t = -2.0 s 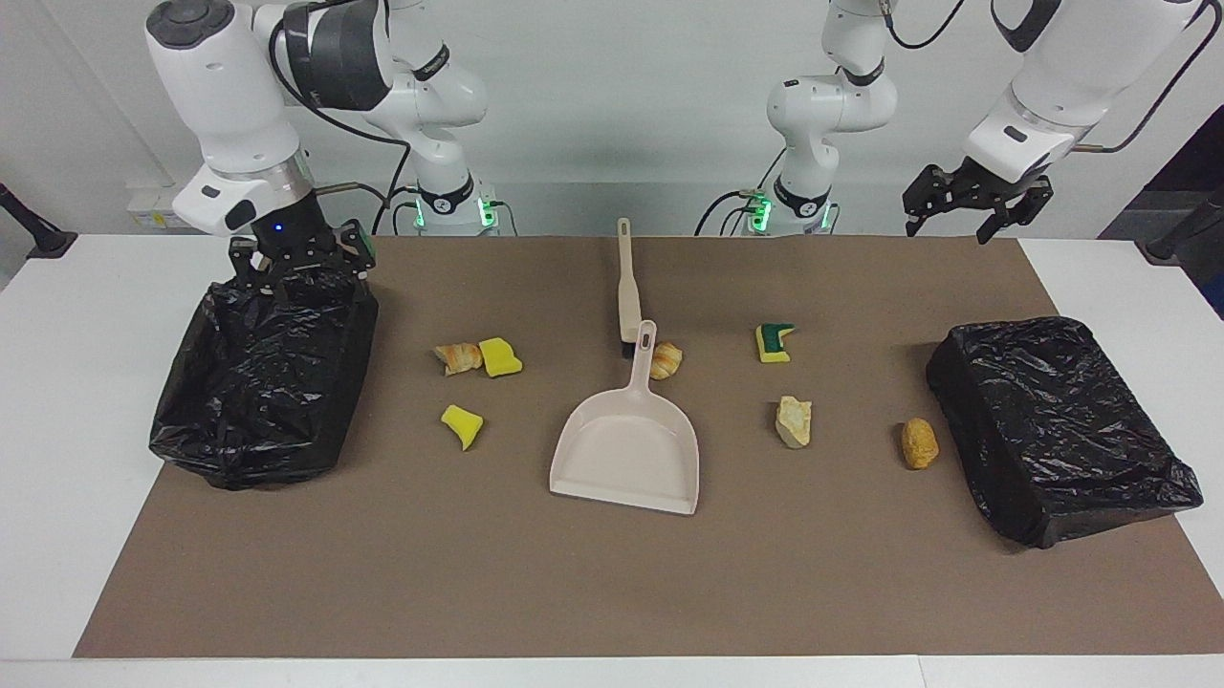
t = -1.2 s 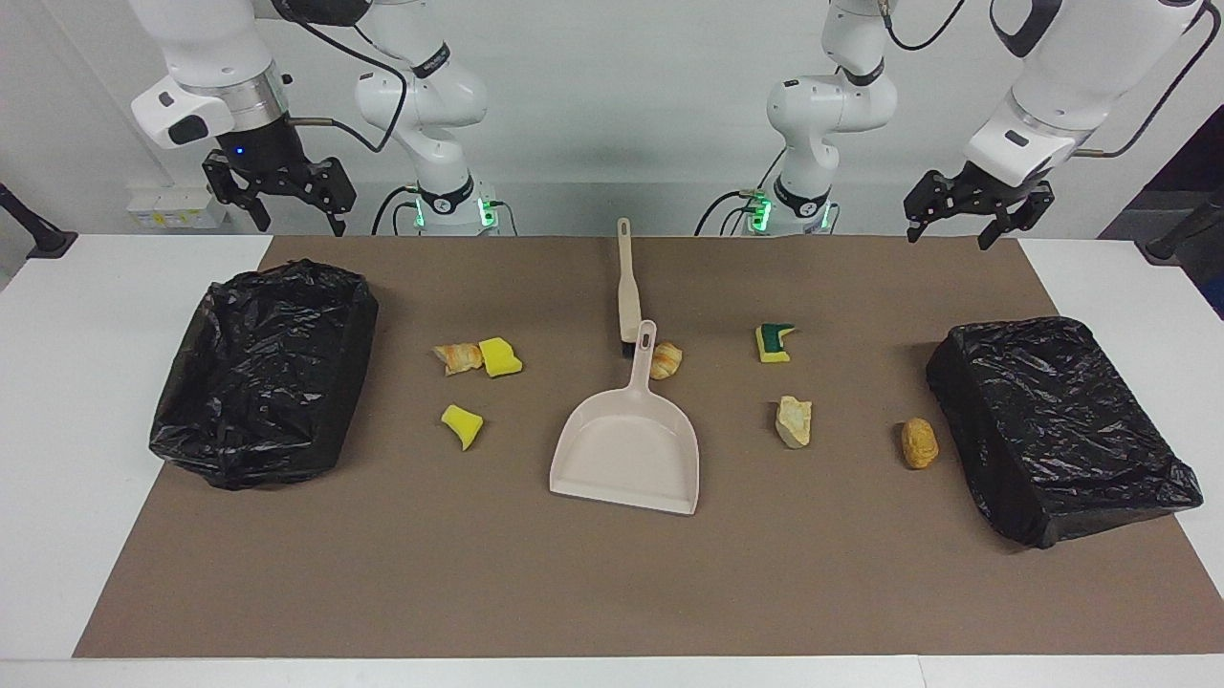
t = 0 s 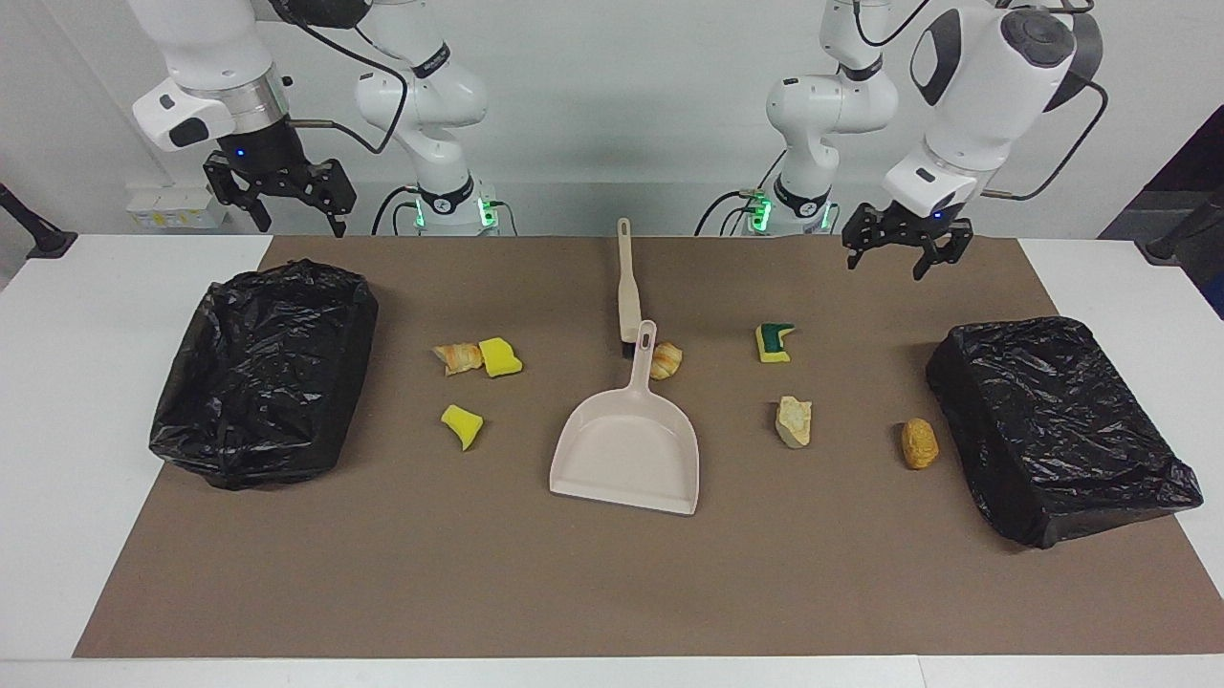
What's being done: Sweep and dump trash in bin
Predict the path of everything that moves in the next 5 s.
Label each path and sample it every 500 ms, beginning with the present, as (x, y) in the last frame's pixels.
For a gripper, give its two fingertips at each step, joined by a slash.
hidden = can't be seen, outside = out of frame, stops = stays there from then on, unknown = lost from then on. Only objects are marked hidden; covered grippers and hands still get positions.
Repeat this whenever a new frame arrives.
beige hand brush: (627, 294) (627, 294) (627, 294) (627, 294) (626, 294) (624, 294) (651, 278) (732, 273) (819, 316) (904, 339) (946, 372)
robot's left gripper: (852, 266)/(912, 275) (781, 255)/(835, 268) (689, 249)/(738, 264) (618, 259)/(662, 273) (603, 254)/(639, 263) (619, 261)/(632, 263) (642, 235)/(655, 236) (722, 222)/(737, 223) (796, 263)/(811, 262) (883, 292)/(897, 292) (916, 326)/(931, 324)
robot's right gripper: (268, 227)/(338, 233) (268, 228)/(337, 233) (263, 225)/(329, 230) (263, 224)/(332, 224) (264, 226)/(333, 225) (266, 225)/(334, 224) (313, 236)/(382, 237) (448, 296)/(510, 301) (584, 327)/(638, 334) (618, 344)/(667, 353) (630, 354)/(655, 359)

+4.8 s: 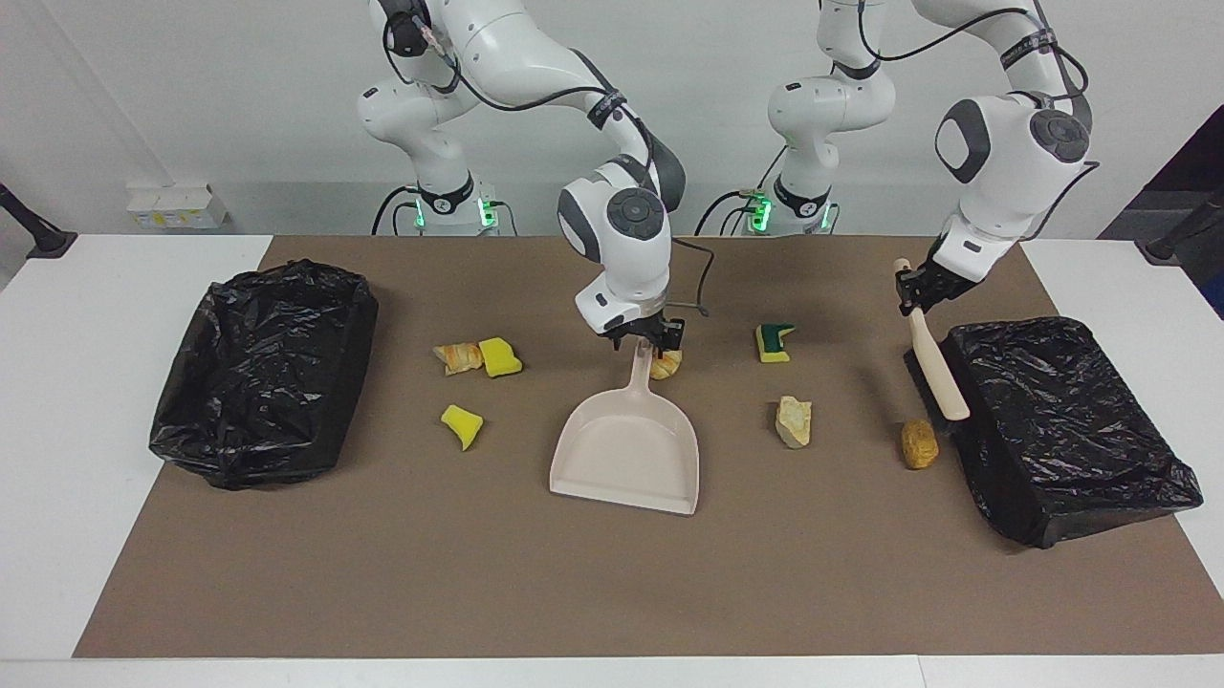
beige dustpan: (627, 440) (620, 441) (604, 414) (586, 387) (574, 367) stops
beige hand brush: (935, 357) (961, 393) (962, 422) (937, 430) (870, 409) (796, 384) (730, 363) (682, 342) (640, 321) (677, 313) (757, 314)
small round croissant: (664, 359) (664, 359) (664, 359) (664, 359) (664, 359) (664, 359) (660, 358) (625, 350) (585, 341) (576, 338) (576, 338)
pale striped bread chunk: (794, 420) (794, 420) (794, 420) (794, 420) (787, 419) (747, 410) (684, 392) (647, 387) (617, 386) stops
oval golden bread roll: (918, 443) (918, 443) (918, 443) (902, 437) (843, 414) (771, 389) (705, 367) (645, 365) (588, 366) (574, 369) (574, 369)
robot's left gripper: (906, 312)/(920, 310) (934, 347)/(950, 346) (946, 378)/(963, 376) (926, 381)/(942, 381) (862, 354)/(877, 356) (798, 332)/(812, 336) (740, 315)/(754, 319) (659, 295)/(672, 300) (624, 283)/(638, 287) (653, 268)/(667, 269) (719, 277)/(731, 272)
robot's right gripper: (618, 347)/(660, 355) (630, 357)/(648, 360) (572, 326)/(592, 324) (498, 338)/(509, 325) (481, 359)/(482, 343) (489, 348)/(492, 332) stops

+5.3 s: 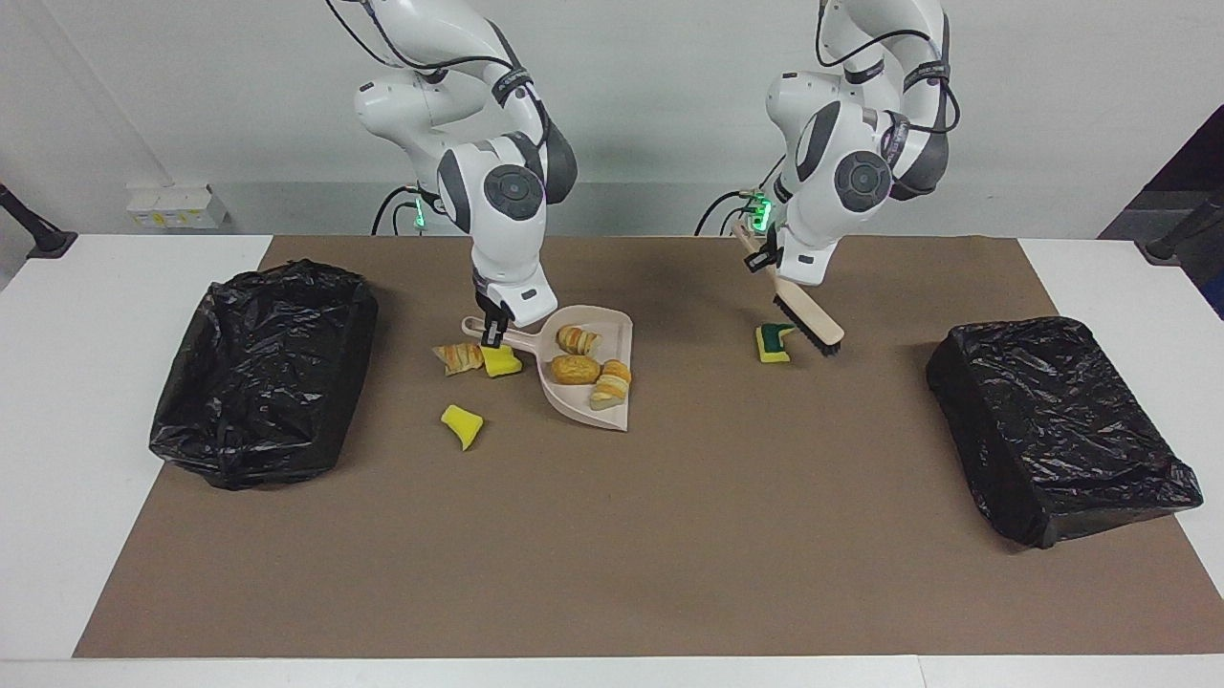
beige hand brush: (801, 306) (784, 306) (756, 320) (703, 326) (649, 317) (662, 319) (675, 323) (668, 327) (642, 312) (656, 316) (664, 316)
green and yellow sponge: (773, 342) (767, 345) (734, 358) (674, 364) (620, 350) (629, 352) (633, 352) (633, 352) (615, 346) stops
robot's left gripper: (757, 267)/(768, 259) (749, 262)/(760, 255) (726, 283)/(737, 279) (678, 293)/(690, 291) (622, 282)/(635, 281) (634, 283)/(646, 281) (647, 285)/(659, 283) (645, 294)/(658, 292) (610, 271)/(623, 270) (634, 281)/(646, 279) (636, 278)/(648, 276)

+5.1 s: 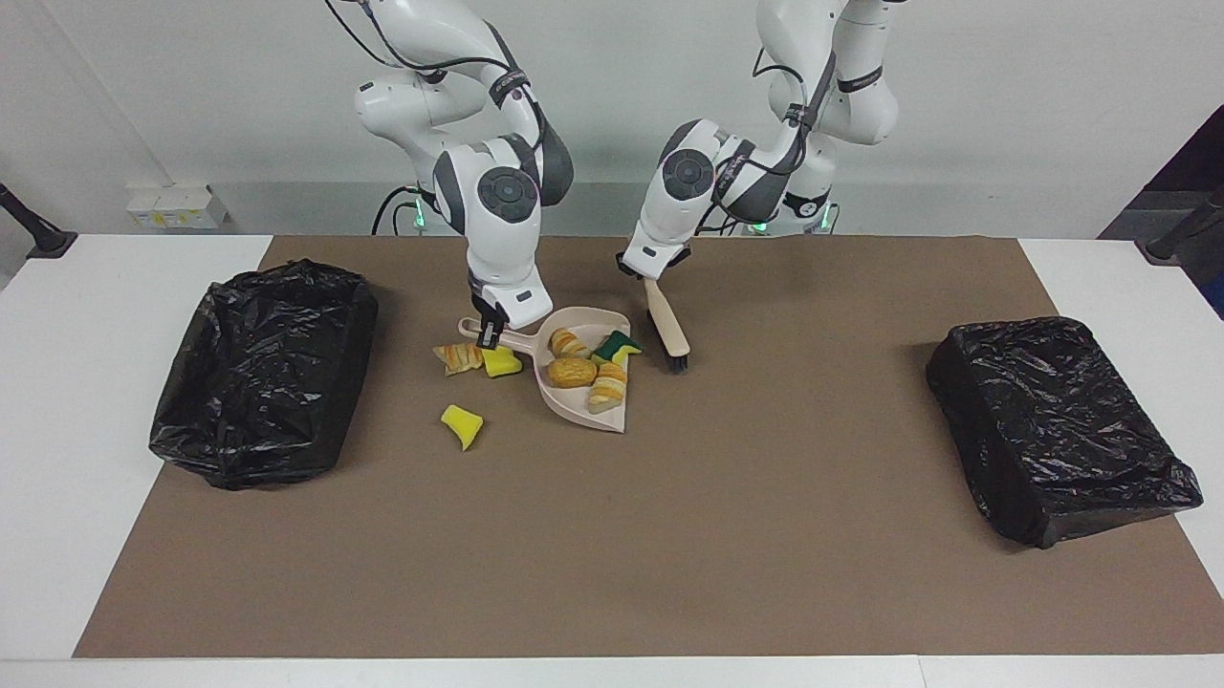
beige dustpan: (574, 365) (557, 367) (461, 350) (310, 315) (222, 319) (200, 323) (185, 291) (217, 271) (347, 337) (498, 406) (618, 440)
beige hand brush: (664, 315) (703, 314) (685, 297) (653, 278) stops
small round croissant: (566, 344) (553, 346) (462, 330) (314, 296) (236, 302) (255, 325) (293, 331) (293, 331) hidden (293, 331) (293, 331)
pale striped bread chunk: (606, 388) (590, 392) (489, 378) (332, 345) (254, 353) (263, 379) (275, 387) stops
oval golden bread roll: (570, 373) (551, 376) (449, 363) (291, 329) (213, 331) (232, 351) (262, 347) (254, 346) hidden (254, 346) (254, 346)
green and yellow sponge: (614, 348) (603, 348) (511, 330) (363, 299) (297, 311) (319, 336) stops
robot's left gripper: (638, 277)/(650, 275) (675, 271)/(687, 268) (666, 258)/(679, 257) (631, 245)/(643, 244) (626, 242)/(638, 241) (628, 243)/(640, 241) (621, 241)/(652, 237) (639, 240)/(682, 230) (720, 269)/(765, 255) (814, 280)/(867, 276) (870, 266)/(930, 267)
robot's right gripper: (490, 348)/(495, 332) (464, 357)/(470, 340) (358, 342)/(367, 324) (194, 297)/(205, 279) (66, 289)/(77, 272) (85, 301)/(92, 283) (28, 241)/(37, 221) (70, 204)/(85, 188) (267, 247)/(289, 237) (445, 309)/(468, 303) (595, 340)/(615, 336)

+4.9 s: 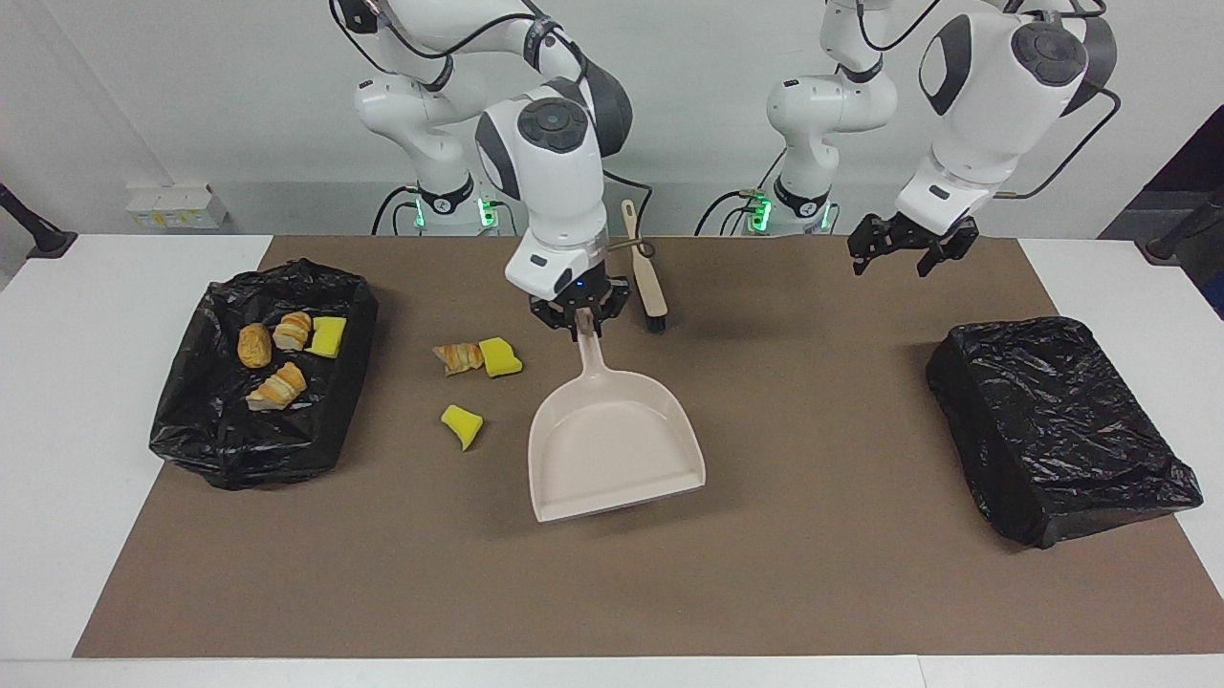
beige dustpan: (612, 438) (655, 454) (651, 455) (650, 455) (650, 455) (650, 455) (650, 455) (650, 455) (650, 455) (651, 458) (676, 466)
beige hand brush: (646, 273) hidden hidden (646, 273) (646, 273) (646, 273) (643, 271) (635, 265) (605, 254) (507, 261) (424, 289)
robot's left gripper: (864, 270)/(923, 271) (906, 253)/(970, 254) (916, 256)/(982, 257) (923, 253)/(988, 254) (897, 293)/(960, 295) (838, 325)/(898, 332) (743, 349)/(800, 358) (653, 356)/(706, 364) (608, 366)/(655, 368) (622, 375)/(650, 375) (681, 387)/(698, 389)
robot's right gripper: (582, 338)/(602, 335) (630, 360)/(649, 358) (631, 368)/(649, 367) (606, 332)/(659, 329) (611, 234)/(660, 227) (607, 220)/(649, 210) (614, 230)/(645, 222) (624, 230)/(636, 228) (591, 206)/(604, 205) (506, 202)/(520, 202) (400, 230)/(415, 231)

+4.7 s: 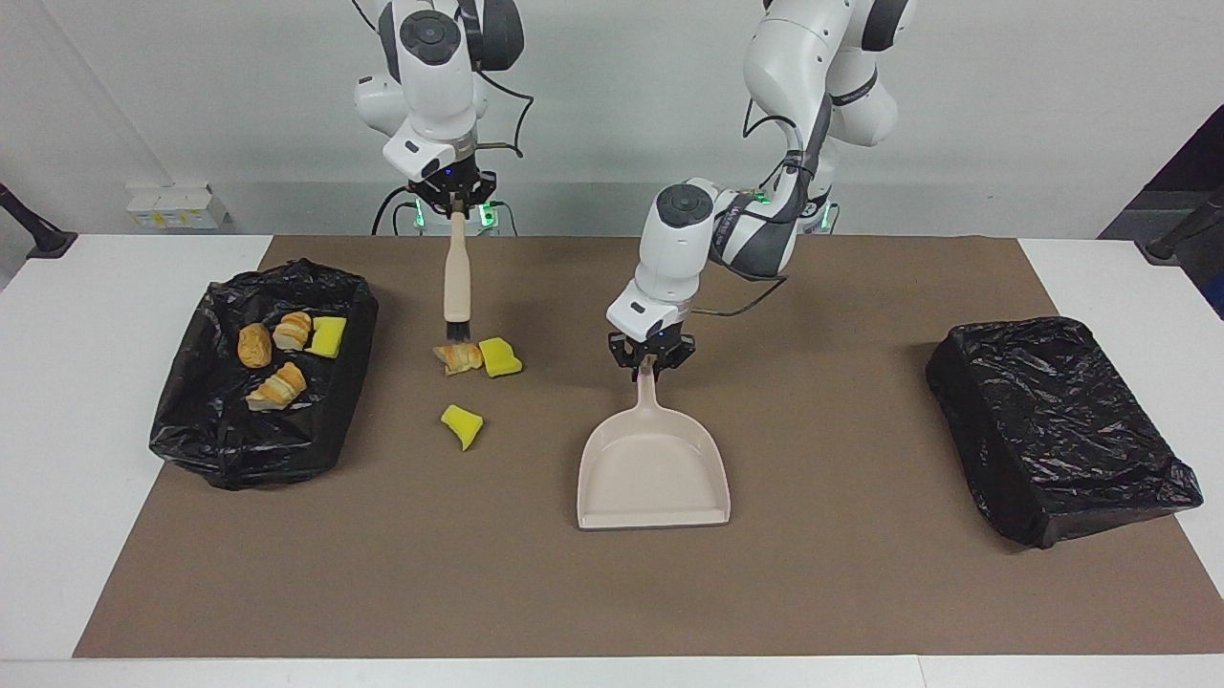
beige dustpan: (652, 461) (693, 470) (684, 427) (667, 385) (645, 369) (635, 366) (628, 365) (625, 365) (627, 372) (633, 381) (631, 382)
beige hand brush: (457, 273) (400, 301) (432, 316) (470, 329) (510, 329) (543, 329) (580, 320) (559, 308) (463, 356) (431, 403) (513, 379)
tapered croissant piece: (459, 357) (459, 357) (475, 357) (496, 359) (536, 363) (577, 362) (615, 361) (632, 361) (633, 366) stops
yellow sponge chunk: (499, 357) (499, 357) (515, 361) (535, 366) (567, 377) (593, 388) (608, 393) (614, 395) (620, 403) (633, 413) (633, 415)
yellow sponge wedge: (461, 424) (461, 424) (461, 424) (461, 424) (461, 424) (461, 424) (461, 424) (461, 424) (461, 424) (472, 422) (540, 399)
robot's left gripper: (635, 380)/(652, 380) (719, 379)/(737, 385) (762, 375)/(774, 389) (746, 349)/(751, 364) (719, 334)/(723, 348) (715, 343)/(720, 357) (709, 343)/(713, 357) (706, 348)/(709, 361) (704, 348)/(709, 362) (713, 343)/(720, 357) (711, 342)/(719, 356)
robot's right gripper: (450, 216)/(465, 216) (395, 243)/(410, 244) (409, 263)/(423, 264) (462, 272)/(475, 271) (513, 272)/(525, 271) (527, 272)/(540, 271) (584, 266)/(596, 263) (551, 248)/(564, 245) (428, 296)/(443, 293) (386, 356)/(400, 352) (488, 327)/(500, 323)

